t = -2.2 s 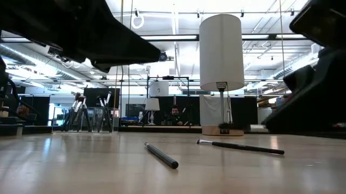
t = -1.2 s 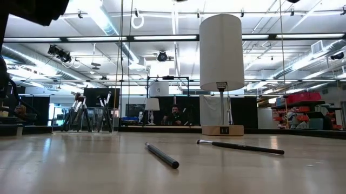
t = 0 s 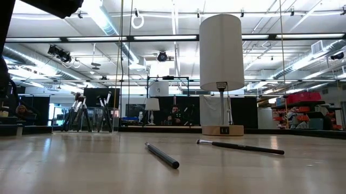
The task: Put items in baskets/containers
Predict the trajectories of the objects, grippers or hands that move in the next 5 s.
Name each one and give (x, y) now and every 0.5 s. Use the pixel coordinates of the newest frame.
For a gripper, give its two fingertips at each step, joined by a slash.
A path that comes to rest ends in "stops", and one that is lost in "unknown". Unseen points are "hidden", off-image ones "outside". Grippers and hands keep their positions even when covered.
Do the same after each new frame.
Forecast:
black makeup brush with flat bristles: hidden (317, 26) (212, 34) (113, 59) (81, 78) (78, 79) (68, 96) (63, 103) (65, 108) (67, 112) (67, 112)
robot's left gripper: outside outside outside (111, 56)/(111, 56) (89, 63)/(90, 63) (85, 64)/(86, 64) (74, 83)/(74, 84) (65, 90)/(68, 90) (64, 93)/(67, 94) (61, 89)/(71, 92) (96, 63)/(104, 63)
robot's right gripper: outside outside outside outside outside/(278, 2) outside/(278, 2) outside/(281, 1) outside outside outside (277, 14)/(268, 29)

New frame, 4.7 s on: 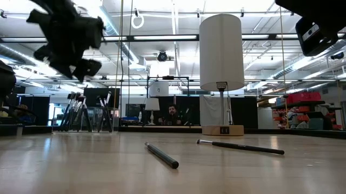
black makeup brush with short bristles: (241, 147) (241, 147) (241, 147) (240, 146) (239, 145) hidden hidden hidden hidden hidden (206, 18)
robot's left gripper: (72, 79)/(81, 82) (111, 58)/(118, 55) (131, 85)/(139, 81) (134, 98)/(143, 96) (134, 99)/(143, 97) (131, 79)/(138, 77) (139, 45)/(138, 37) outside outside outside outside
robot's right gripper: outside/(276, 2) (266, 58)/(260, 70) (222, 136)/(227, 134) (220, 151)/(226, 149) (224, 159)/(225, 159) (232, 151)/(232, 151) (221, 2)/(221, 2) outside outside outside (226, 1)/(221, 15)

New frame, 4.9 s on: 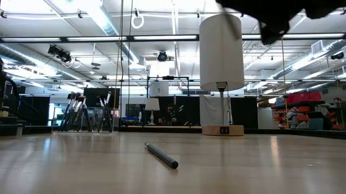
black makeup brush with short bristles: (225, 12) (130, 42) (100, 62) (87, 79) (83, 91) (83, 103) (80, 112) (78, 113) stops
robot's left gripper: outside (125, 18)/(126, 18) (92, 59)/(93, 59) (82, 66)/(83, 66) (86, 83)/(86, 83) (87, 87)/(89, 87) (89, 96)/(90, 95) (86, 97)/(88, 97) (80, 94)/(89, 95) (97, 83)/(104, 80) (117, 71)/(123, 64)
robot's right gripper: outside (225, 10)/(221, 28) (219, 16)/(217, 31) (216, 18)/(214, 33) (216, 18)/(214, 33) (215, 18)/(214, 33) (215, 18)/(214, 33) (215, 18)/(214, 33) (215, 18)/(214, 33) (214, 27)/(214, 42) (168, 92)/(181, 101)

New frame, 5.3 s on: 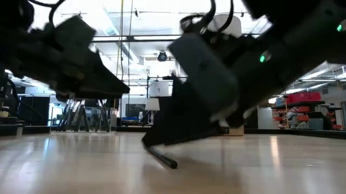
black fine-tipped makeup brush: (160, 155) (169, 154) (184, 150) (191, 149) (195, 148) (195, 147) (193, 146) hidden hidden hidden hidden
robot's left gripper: (121, 94)/(127, 89) (127, 99)/(135, 93) (127, 99)/(135, 94) (127, 99)/(135, 94) (127, 99)/(135, 94) (127, 99)/(135, 93) (127, 99)/(135, 93) (126, 81)/(130, 76) (129, 43)/(123, 30) outside outside
robot's right gripper: (148, 135)/(165, 136) (148, 153)/(161, 149) (177, 166)/(184, 156) (194, 152)/(200, 147) (188, 159)/(195, 155) (187, 164)/(189, 162) (187, 163)/(187, 163) (193, 144)/(193, 144) (181, 20)/(181, 20) outside outside

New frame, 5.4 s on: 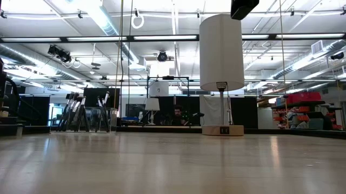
black fine-tipped makeup brush: hidden hidden hidden (102, 77) (103, 85) (102, 95) (100, 107) (100, 112) stops
robot's left gripper: outside outside outside (106, 63)/(107, 63) (102, 72)/(103, 72) (104, 91)/(105, 91) (102, 97)/(104, 96) (100, 100)/(105, 99) (112, 81)/(120, 79) (120, 57)/(125, 53) (118, 51)/(122, 45)
robot's right gripper: outside outside (203, 20)/(204, 29) (196, 30)/(197, 38) (194, 31)/(196, 39) (194, 29)/(195, 38) (194, 29)/(195, 38) (194, 29)/(195, 38) (193, 34)/(195, 42) (193, 69)/(194, 75) (232, 6)/(228, 16)

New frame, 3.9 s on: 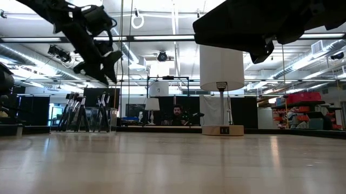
robot's left gripper: (107, 86)/(115, 85) (121, 64)/(126, 61) (116, 47)/(120, 41) (122, 58)/(126, 53) (131, 64)/(135, 63) (141, 62)/(142, 62) (126, 64)/(126, 64) (104, 49)/(104, 49) (97, 59)/(97, 59) stops
robot's right gripper: (194, 31)/(195, 40) (192, 67)/(193, 73) (217, 26)/(215, 35) outside (298, 27)/(297, 28) (291, 49)/(291, 49) (282, 73)/(282, 73) (279, 74)/(279, 75) stops

